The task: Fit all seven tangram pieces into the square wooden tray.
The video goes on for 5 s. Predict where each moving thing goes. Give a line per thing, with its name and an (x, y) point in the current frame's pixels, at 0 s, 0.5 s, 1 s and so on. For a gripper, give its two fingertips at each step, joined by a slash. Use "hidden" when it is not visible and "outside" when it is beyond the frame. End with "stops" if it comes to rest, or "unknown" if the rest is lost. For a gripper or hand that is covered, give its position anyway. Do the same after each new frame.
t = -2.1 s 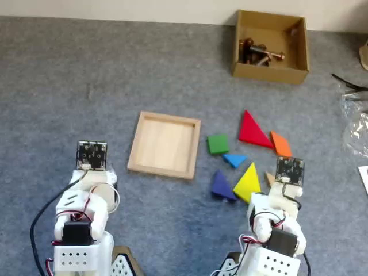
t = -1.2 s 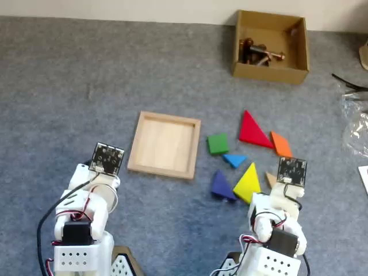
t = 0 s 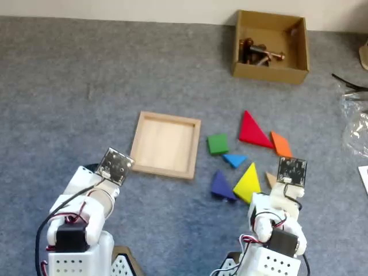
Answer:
left gripper: (97, 206)/(102, 209) (89, 197)/(94, 200) (112, 158)/(117, 162) (168, 175)/(170, 181) (191, 173)/(193, 179) (192, 172)/(195, 177) (194, 170)/(197, 175) (195, 168)/(198, 174) (215, 172)/(219, 177) (227, 182)/(231, 186) (224, 194)/(229, 199)
right gripper: (265, 217)/(270, 219) (265, 217)/(270, 219) (265, 217)/(270, 219) (265, 217)/(270, 219) (265, 217)/(270, 219) (274, 223)/(279, 225) (284, 228)/(289, 231) (293, 233)/(298, 237) stops

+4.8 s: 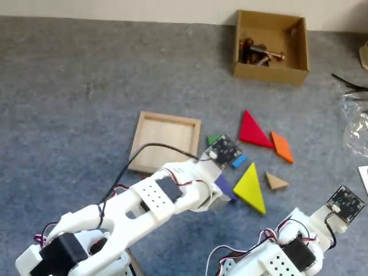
dark blue triangle: (222, 187) (222, 187) (224, 183) (225, 177) (224, 172) (221, 168) stops
left gripper: (225, 193)/(230, 198) (223, 195)/(227, 201) (222, 189)/(227, 195) (220, 183)/(224, 188) (215, 178)/(219, 183) (209, 175)/(214, 181) (197, 170)/(201, 175) (192, 170)/(197, 175) (151, 180)/(157, 183) (125, 194)/(131, 195) (106, 208)/(112, 208)

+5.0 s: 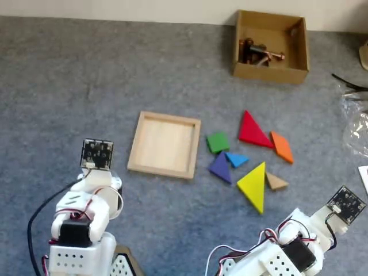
left gripper: (106, 208)/(112, 208) (107, 213)/(112, 213) (106, 216)/(112, 216) stops
right gripper: (293, 233)/(298, 237) (287, 226)/(292, 229) (280, 218)/(286, 220) (277, 206)/(283, 207) (284, 181)/(290, 182) (286, 151)/(293, 151) (273, 139)/(281, 138) (259, 128)/(269, 125) (252, 128)/(266, 120) (245, 134)/(265, 121) (240, 139)/(263, 122)

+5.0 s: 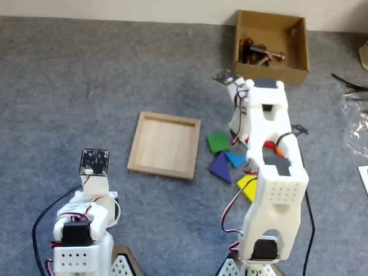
large red triangle: (253, 132) (254, 133) (254, 133) (253, 133) (253, 133) (251, 132) (244, 128) (240, 123) (241, 119) stops
right gripper: (240, 139)/(263, 122) (239, 143)/(263, 126) (238, 142)/(262, 126) (237, 140)/(261, 126) (236, 140)/(259, 126) (237, 139)/(258, 125) (238, 137)/(255, 121) (237, 136)/(254, 118) (240, 127)/(255, 116) (239, 124)/(255, 116) (236, 121)/(255, 116)

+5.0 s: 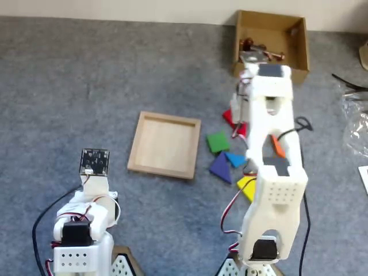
right gripper: (236, 121)/(255, 116) (227, 106)/(250, 108) (222, 107)/(249, 108) (222, 110)/(249, 112) (223, 109)/(250, 111) (221, 117)/(248, 119) (221, 116)/(248, 119) (221, 115)/(248, 119) (224, 115)/(250, 119) (226, 117)/(251, 118) (228, 122)/(251, 116)

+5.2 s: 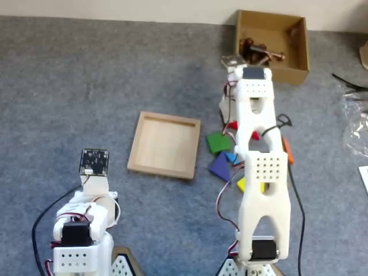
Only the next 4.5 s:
large red triangle: (247, 124) (248, 125) (248, 126) (240, 125) (219, 121) (192, 122) (166, 133) (163, 133) stops
right gripper: (229, 124)/(251, 116) (230, 124)/(250, 115) (230, 128)/(249, 116) (222, 129)/(241, 115) (202, 126)/(218, 110) (182, 129)/(197, 111) (170, 143)/(182, 123) (173, 140)/(185, 121) (178, 135)/(190, 118) (170, 136)/(183, 119)

